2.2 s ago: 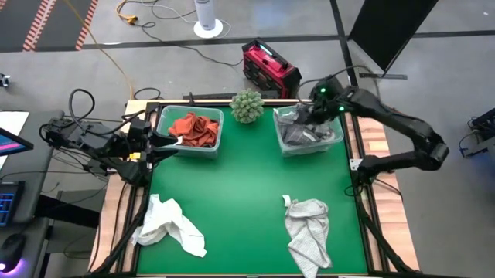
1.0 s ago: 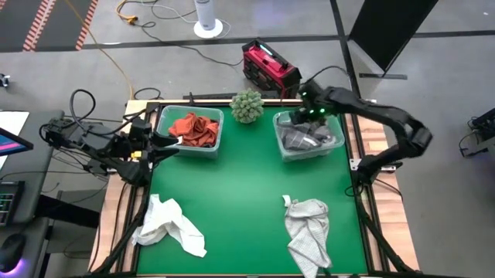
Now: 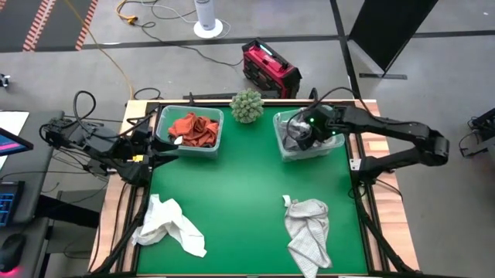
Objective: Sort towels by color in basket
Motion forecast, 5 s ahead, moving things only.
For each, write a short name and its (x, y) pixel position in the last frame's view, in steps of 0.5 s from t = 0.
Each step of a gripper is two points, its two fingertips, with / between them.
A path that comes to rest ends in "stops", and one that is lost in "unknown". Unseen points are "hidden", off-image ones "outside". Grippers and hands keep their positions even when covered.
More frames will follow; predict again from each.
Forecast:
dark gray plaid towel: (306, 134) (303, 131) (259, 89) (236, 120) (220, 113) (204, 107) (192, 104) (193, 115) (193, 127) (195, 131) (196, 130)
robot's left gripper: (179, 148)/(179, 157) (181, 140)/(183, 149) (216, 116)/(221, 126) (234, 104)/(240, 116) (237, 102)/(240, 110) (215, 109)/(216, 110) (190, 78)/(190, 79) (197, 111)/(197, 112) (202, 145)/(202, 145) (201, 138)/(206, 140) (189, 122)/(198, 127)
robot's right gripper: (299, 141)/(309, 135) (295, 130)/(296, 129) (275, 82)/(275, 82) (239, 103)/(239, 102) (230, 105)/(231, 104) (267, 100)/(271, 94) (300, 110)/(308, 105) (299, 113)/(307, 107) (297, 116)/(306, 110) stops

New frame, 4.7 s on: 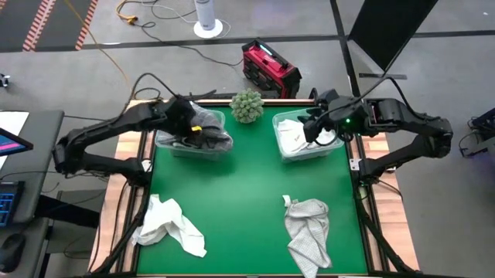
robot's left gripper: (196, 133)/(202, 137) (194, 112)/(202, 116) (200, 142)/(208, 146) (192, 121)/(200, 127) (194, 135)/(203, 141) (195, 128)/(203, 133) (201, 110)/(210, 116) (203, 121)/(212, 127) (196, 120)/(206, 125) (198, 111)/(208, 116) (199, 131)/(208, 135)
robot's right gripper: (297, 119)/(306, 112) (293, 120)/(301, 113) (280, 132)/(288, 125) (287, 123)/(295, 116) stops

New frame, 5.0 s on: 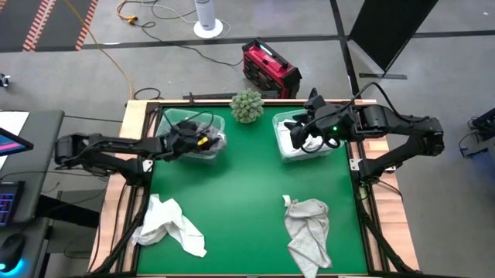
dark gray plaid towel: (194, 137) (192, 137) (190, 137) (185, 132) (189, 135) (194, 134) stops
robot's left gripper: (199, 131)/(208, 135) (196, 110)/(205, 116) (198, 120)/(202, 126) (187, 101)/(194, 107) (198, 117)/(203, 123) (202, 113)/(208, 120) (177, 98)/(185, 105) (168, 116)/(174, 123) (176, 106)/(181, 113) (179, 96)/(186, 102) (209, 143)/(214, 146)

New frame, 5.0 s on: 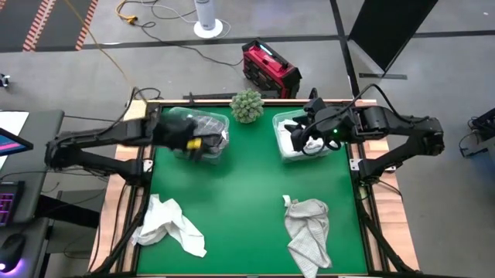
plain white towel: (169, 225) (169, 225) (169, 225) (171, 223) (188, 213) (206, 196) (219, 191) (224, 180) (228, 168) (264, 154) (300, 140)
robot's left gripper: (209, 143)/(214, 146) (177, 214)/(173, 224) (170, 216)/(168, 227) (165, 217)/(164, 223) (188, 201)/(189, 202) (205, 185)/(205, 185) (220, 177)/(220, 177) (236, 159)/(236, 160) (235, 148)/(235, 149) (218, 114)/(224, 121) (206, 113)/(213, 119)
robot's right gripper: (285, 127)/(293, 120) (285, 124)/(294, 117) (283, 129)/(291, 123) (280, 140)/(287, 134) (264, 142)/(271, 135) (231, 170)/(235, 157) (224, 175)/(228, 157) (218, 172)/(222, 155) (222, 162)/(222, 160) (263, 131)/(264, 130) (305, 118)/(306, 116)

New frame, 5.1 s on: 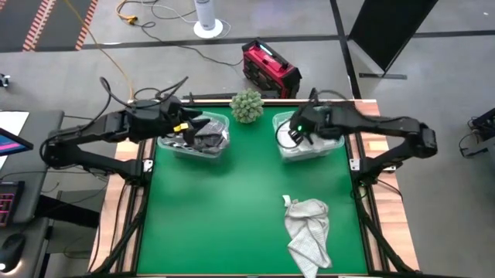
plain white towel: (307, 137) (310, 138) (318, 137) (321, 139) (322, 141) (319, 144) (317, 148) stops
clear plastic basket: (309, 134) (313, 133) (320, 131) (322, 133) (323, 137) (319, 141) (316, 145) stops
robot's right gripper: (303, 119)/(304, 118) (295, 142)/(296, 141) (300, 133)/(302, 132) (294, 137)/(301, 134) (296, 132)/(302, 128) (293, 141)/(296, 138) (289, 144)/(294, 138) (296, 145)/(309, 134) (300, 132)/(312, 126) (304, 128)/(315, 127) (288, 151)/(298, 154)

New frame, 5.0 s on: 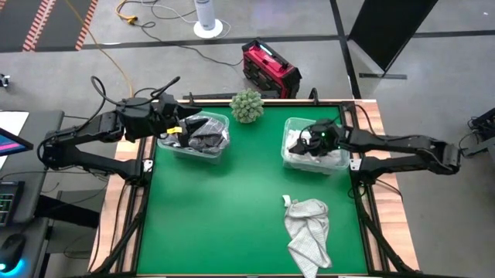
white checked towel: (308, 233) (308, 233) (308, 233) (307, 234) (306, 235) (299, 183) (292, 131) (329, 137) (323, 143) stops
robot's right gripper: (288, 151)/(298, 154) (294, 144)/(305, 143) (303, 181)/(310, 168) (307, 220)/(311, 201) (304, 225)/(307, 215) (289, 199)/(289, 199) (302, 126)/(302, 126) (340, 134)/(341, 133) (319, 148)/(319, 148) (310, 155)/(313, 153) (313, 142)/(325, 139)

